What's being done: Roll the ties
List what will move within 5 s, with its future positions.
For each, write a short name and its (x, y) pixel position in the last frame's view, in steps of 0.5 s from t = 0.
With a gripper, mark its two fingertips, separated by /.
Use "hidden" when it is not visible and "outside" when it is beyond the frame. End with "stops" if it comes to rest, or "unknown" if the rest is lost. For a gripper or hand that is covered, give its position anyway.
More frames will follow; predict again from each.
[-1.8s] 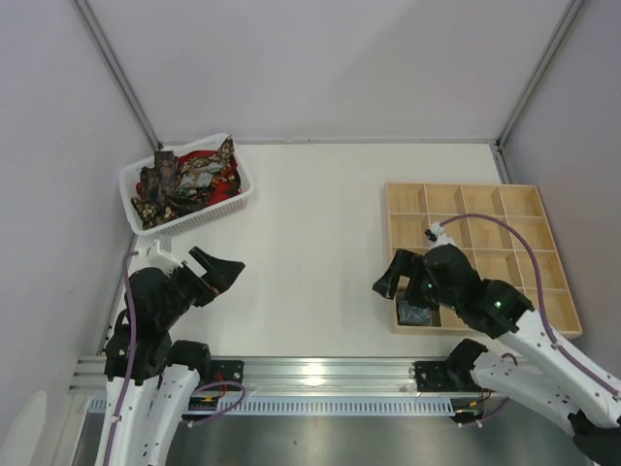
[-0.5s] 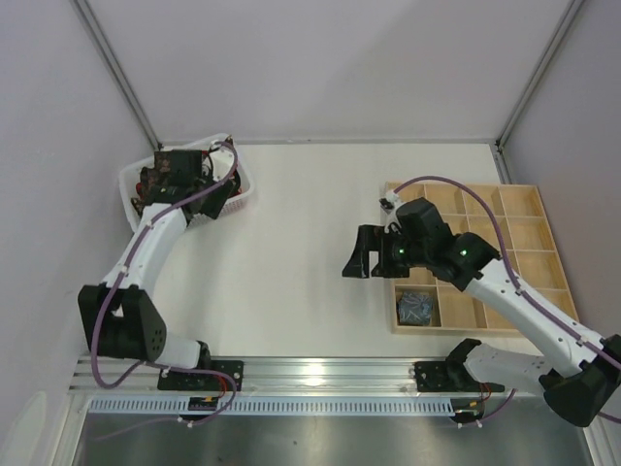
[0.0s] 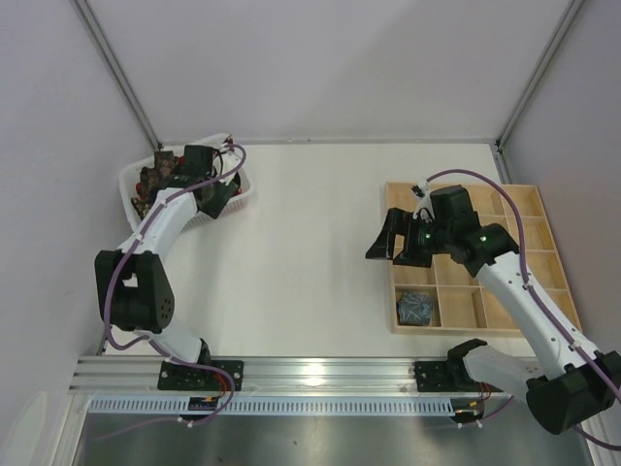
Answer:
dark brown patterned tie: (160, 182) (160, 182) (161, 179) (158, 173) (135, 195) (113, 348) (95, 349) (232, 291) (305, 262) (325, 250) (325, 250)
robot's left gripper: (194, 197)/(213, 209) (191, 197)/(207, 208) (196, 201)/(196, 201) (183, 169)/(183, 169) (51, 119)/(51, 119) outside outside (251, 88)/(251, 88) (338, 123)/(338, 123) (316, 135)/(341, 134) (333, 200)/(333, 200)
robot's right gripper: (368, 254)/(393, 260) (364, 257)/(390, 262) (364, 257)/(389, 262) (363, 254)/(389, 260) (362, 247)/(387, 253) (352, 240)/(376, 244) (352, 243)/(378, 247) (360, 243)/(385, 249) (367, 237)/(393, 246) (369, 238)/(394, 249) (370, 244)/(396, 253)

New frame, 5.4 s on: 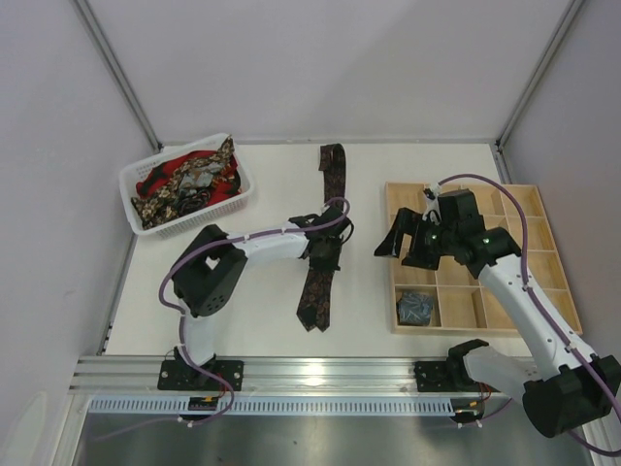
dark brown patterned tie: (325, 250) (314, 254) (288, 267) (266, 277) (266, 277) (231, 271) (233, 269) (233, 269) (241, 271) (223, 267) (219, 270)
robot's left gripper: (332, 272)/(332, 272) (318, 284)/(318, 284) (237, 286)/(237, 286) (234, 259)/(235, 259) (231, 239)/(233, 238) (222, 231)/(227, 227) (245, 253)/(245, 253) (242, 272)/(242, 272) (228, 285)/(228, 285) (194, 282)/(194, 282) (190, 273)/(192, 272)
robot's right gripper: (377, 252)/(402, 261) (375, 256)/(401, 265) (336, 253)/(362, 260) (294, 223)/(308, 225) (286, 254)/(297, 254) (230, 265)/(243, 269) (289, 211)/(305, 212) (282, 213)/(299, 210) (301, 215)/(318, 212) (288, 238)/(306, 235) (282, 244)/(301, 241)

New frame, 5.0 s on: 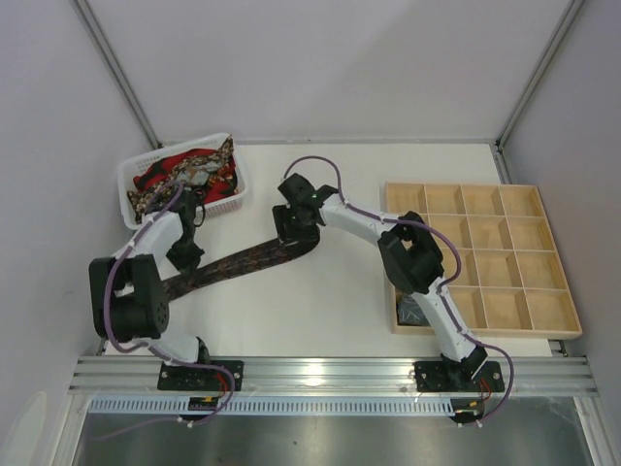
robot's left gripper: (187, 275)/(188, 275) (228, 258)/(228, 258) (236, 266)/(236, 266) (236, 266)/(236, 266) (234, 267)/(234, 267) (219, 261)/(220, 261) (173, 297)/(178, 292) (168, 312)/(175, 301) (161, 310)/(165, 304) (158, 307)/(162, 300) (159, 304)/(164, 297)
robot's right gripper: (281, 246)/(300, 243) (279, 221)/(296, 218) (279, 234)/(297, 224) (293, 229)/(302, 224) (326, 205)/(328, 205) (349, 200)/(371, 202) (296, 226)/(301, 226) (294, 245)/(299, 245) (293, 249)/(298, 249) stops

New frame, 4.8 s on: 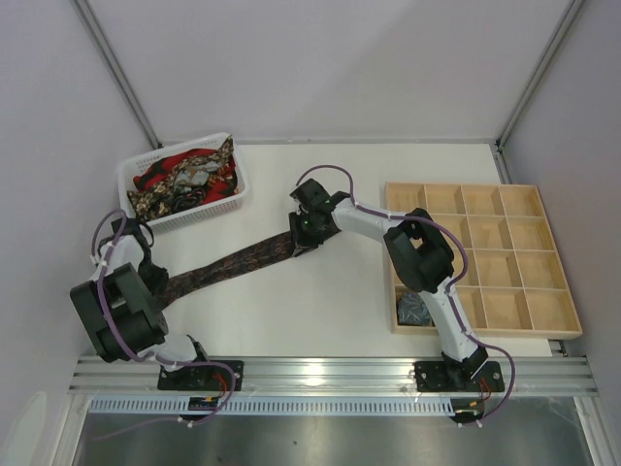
robot's left gripper: (154, 303)/(161, 294) (161, 299)/(161, 299) (159, 301)/(159, 301) (151, 290)/(151, 290) (154, 288)/(154, 288) (151, 297)/(164, 287) (190, 247)/(202, 236) (224, 233)/(232, 227) (215, 253)/(218, 251) (210, 266)/(214, 263) (208, 270)/(211, 267)
robot's right gripper: (291, 255)/(296, 255) (292, 254)/(296, 254) (291, 255)/(295, 255) (292, 253)/(296, 253) (296, 250)/(299, 250) (304, 242)/(307, 242) (319, 218)/(324, 219) (307, 243)/(312, 243) (293, 209)/(304, 209) (293, 238)/(302, 235) (290, 240)/(296, 237)

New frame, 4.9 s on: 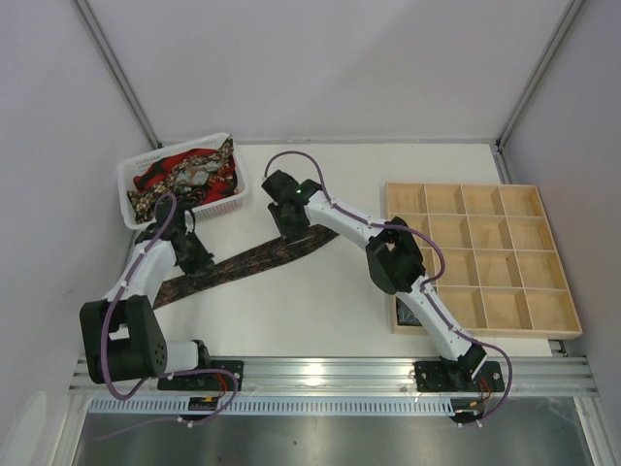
robot's left gripper: (209, 270)/(212, 268) (198, 273)/(201, 271) (200, 278)/(200, 278) (198, 280)/(198, 280) (197, 280)/(197, 280) (198, 278)/(198, 278) (208, 270)/(208, 270) (273, 250)/(273, 250) (310, 245)/(310, 245) (308, 238)/(308, 238) (339, 238)/(339, 238)
robot's right gripper: (288, 238)/(295, 235) (293, 236)/(293, 236) (294, 235)/(294, 235) (296, 237)/(296, 237) (300, 251)/(300, 251) (302, 260)/(308, 257) (315, 232)/(327, 228) (354, 222)/(362, 223) (356, 227)/(356, 227) (359, 234)/(359, 234) (359, 225)/(365, 226)

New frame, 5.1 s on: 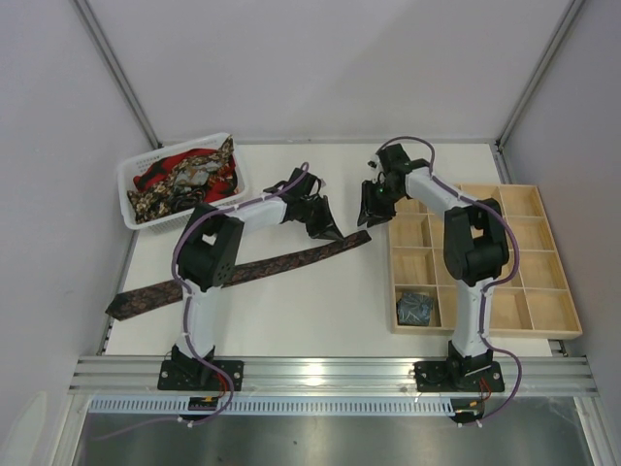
robot's left gripper: (342, 239)/(342, 239) (341, 245)/(341, 245) (339, 245)/(339, 245) (338, 245)/(338, 245) (338, 245)/(338, 245) (337, 245)/(337, 245) (337, 245)/(337, 245) (331, 247)/(332, 246) (321, 250)/(321, 249) (311, 260)/(311, 260) (310, 259)/(310, 259)
robot's right gripper: (360, 224)/(369, 225) (361, 223)/(373, 224) (361, 229)/(373, 231) (358, 231)/(369, 233) (360, 235)/(363, 235) (348, 233)/(349, 233) (341, 238)/(341, 238) (342, 236)/(342, 236) (341, 237)/(342, 237) (326, 239)/(327, 239) (318, 246)/(318, 246)

